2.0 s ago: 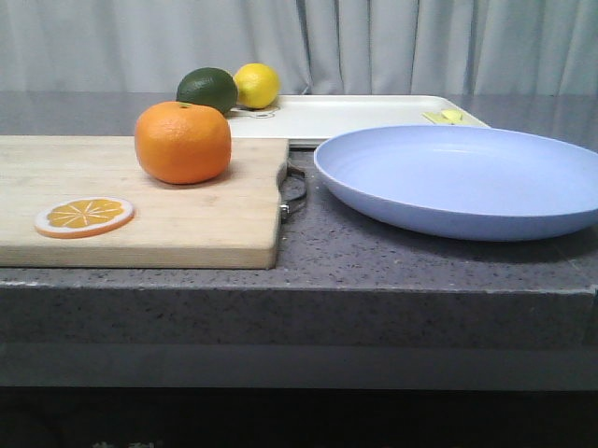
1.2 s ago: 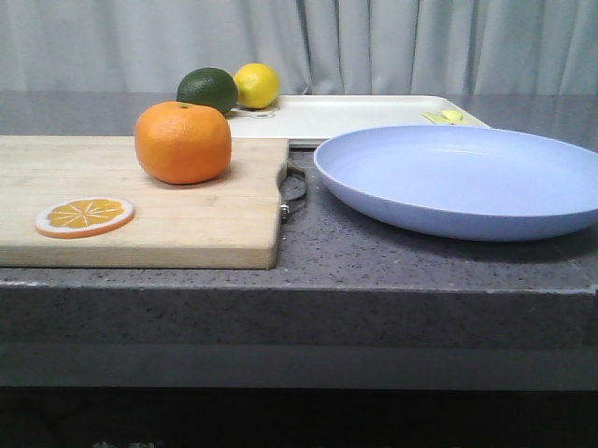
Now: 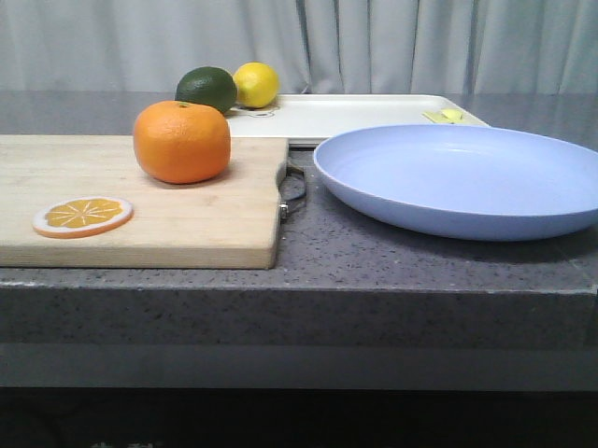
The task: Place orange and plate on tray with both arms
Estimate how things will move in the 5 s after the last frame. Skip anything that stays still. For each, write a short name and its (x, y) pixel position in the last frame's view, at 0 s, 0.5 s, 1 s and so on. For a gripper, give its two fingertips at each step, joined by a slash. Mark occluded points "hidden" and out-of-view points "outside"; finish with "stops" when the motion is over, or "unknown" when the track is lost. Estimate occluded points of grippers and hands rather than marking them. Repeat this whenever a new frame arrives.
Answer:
whole orange: (183, 143) (183, 143) (183, 143) (183, 143) (183, 143) (183, 143) (184, 143) (185, 143) (267, 126) (420, 97) (451, 158)
robot's left gripper: outside outside outside outside outside (194, 94)/(256, 98) (191, 117)/(252, 125) (181, 152)/(242, 162) (213, 105)/(265, 110) (407, 95)/(473, 93) (431, 153)/(518, 161)

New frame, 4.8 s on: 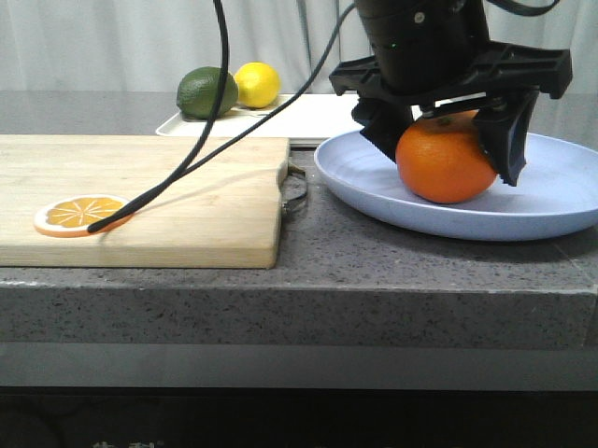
whole orange: (448, 158) (455, 158) (460, 158) (460, 158) (460, 158) (460, 158) (460, 158) (460, 158) (460, 158) (441, 144) (410, 40)
light blue plate: (469, 181) (469, 181) (469, 181) (469, 181) (469, 181) (469, 181) (469, 181) (469, 181) (469, 181) (459, 166) (429, 70)
robot's left gripper: (437, 159)/(507, 165) (431, 96)/(517, 104) (449, 82)/(451, 83) (395, 57)/(395, 57) (68, 44)/(68, 44) outside outside outside outside outside outside
robot's right gripper: outside outside outside outside outside outside outside outside outside outside (573, 47)/(579, 51)

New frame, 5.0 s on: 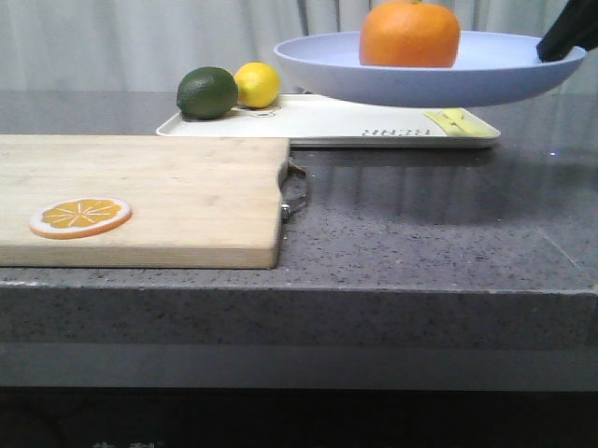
whole orange: (409, 38) (361, 70) (323, 95) stops
light blue plate: (429, 68) (376, 89) (335, 106) stops
robot's right gripper: (572, 46)/(577, 50) (470, 40)/(474, 43) (426, 97)/(429, 99) (436, 64)/(462, 77) (501, 7)/(501, 7) outside outside outside outside stops

